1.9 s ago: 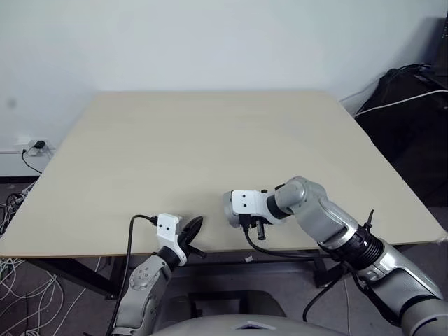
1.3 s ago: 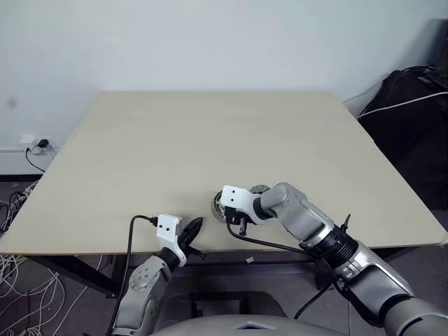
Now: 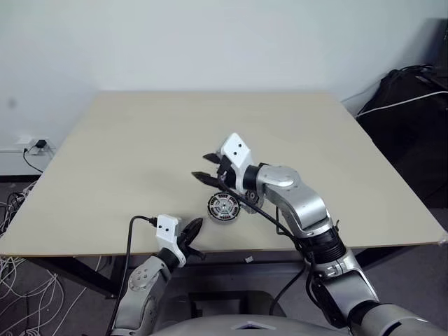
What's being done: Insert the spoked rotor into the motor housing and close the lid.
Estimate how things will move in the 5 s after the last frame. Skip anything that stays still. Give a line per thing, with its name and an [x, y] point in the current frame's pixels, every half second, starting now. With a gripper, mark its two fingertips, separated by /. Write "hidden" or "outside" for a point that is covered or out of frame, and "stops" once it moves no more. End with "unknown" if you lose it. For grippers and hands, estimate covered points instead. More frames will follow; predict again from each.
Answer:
round gray lid: [251, 199] [250, 197] [250, 196] [243, 194] [228, 201] [221, 206] stops
right gripper: [192, 173]/[203, 156] [215, 186]/[224, 172] [238, 199]/[244, 189] [246, 203]/[251, 195] [235, 207]/[241, 198] [223, 210]/[230, 199] [216, 213]/[227, 197] [209, 216]/[224, 194] [210, 212]/[224, 192] [212, 211]/[225, 192] [214, 211]/[226, 192]

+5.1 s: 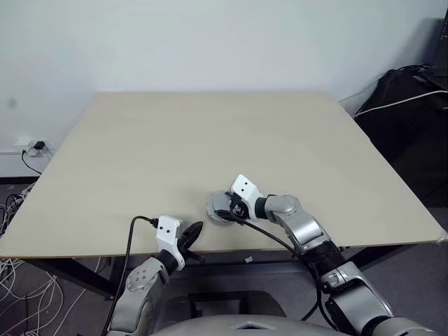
left gripper: [200, 221]/[203, 223] [200, 221]/[203, 222] [200, 221]/[203, 222] [200, 221]/[203, 222] [200, 221]/[203, 222] [197, 209]/[200, 210] [202, 201]/[205, 203] [209, 202]/[211, 204] stops

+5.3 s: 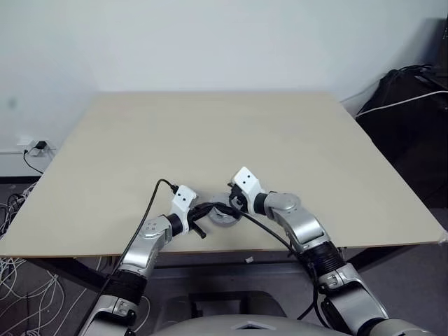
right gripper: [213, 204]/[227, 184] [228, 202]/[246, 187] [235, 205]/[251, 202] [231, 205]/[244, 209] [226, 204]/[238, 213] [223, 204]/[235, 214] [224, 205]/[233, 215] [221, 207]/[231, 217] stops

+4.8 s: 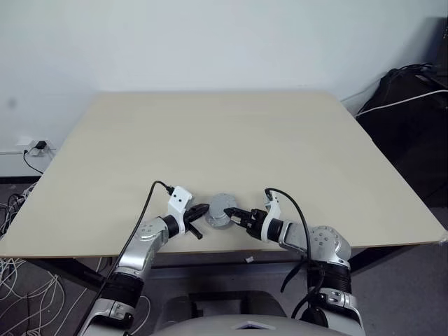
round gray motor housing: [221, 213] [220, 212] [217, 210] [215, 202] [207, 196] [199, 198] [192, 201] [190, 203] stops
round gray lid: [221, 209] [220, 209] [217, 206] [215, 199] [207, 192] [198, 195] [191, 199] [190, 201] [191, 202] stops
left gripper: [207, 204]/[209, 206] [208, 202]/[211, 204] [206, 202]/[211, 203] [185, 214]/[196, 214] [183, 212]/[187, 208] [189, 213]/[192, 205] [188, 211]/[190, 199] [185, 209]/[186, 197] [186, 210]/[187, 198] stops
right gripper: [223, 210]/[229, 217] [223, 209]/[228, 217] [221, 206]/[226, 214] [219, 198]/[224, 207] [212, 192]/[218, 201] [204, 194]/[210, 203] [198, 196]/[206, 206] [197, 198]/[205, 207] [196, 195]/[204, 205] [196, 192]/[204, 202] [198, 189]/[206, 199]

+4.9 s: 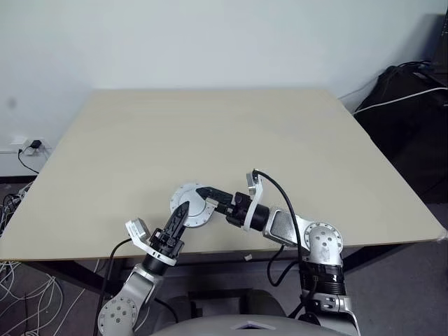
round gray motor housing: [192, 206] [180, 206] [164, 205] [150, 198] [137, 190] [133, 190] [130, 195] [128, 198] stops
round gray lid: [192, 205] [179, 204] [163, 202] [150, 195] [136, 188] [132, 187] [129, 192] [127, 195] stops
left gripper: [187, 210]/[188, 201] [175, 210]/[176, 201] [160, 208]/[159, 199] [147, 201]/[146, 191] [134, 193]/[132, 183] [130, 192]/[127, 180] [127, 197]/[124, 180] [122, 204]/[115, 188] [128, 208]/[130, 197] [152, 209]/[172, 199] [143, 202]/[173, 202]
right gripper: [196, 190]/[204, 200] [204, 185]/[211, 194] [208, 183]/[214, 192] [207, 187]/[213, 196] [206, 191]/[211, 200] [205, 193]/[210, 202] [205, 194]/[209, 202] [204, 194]/[209, 203] [204, 194]/[209, 202] [211, 193]/[219, 198] [234, 197]/[259, 188]

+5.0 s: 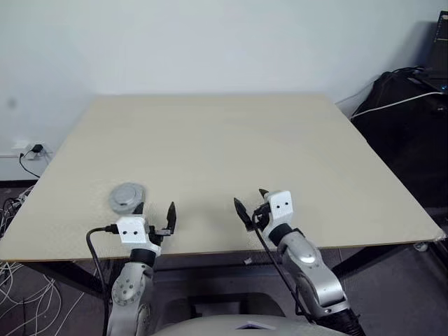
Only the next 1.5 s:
right gripper: [234, 197]/[259, 188] [242, 202]/[269, 195] stops

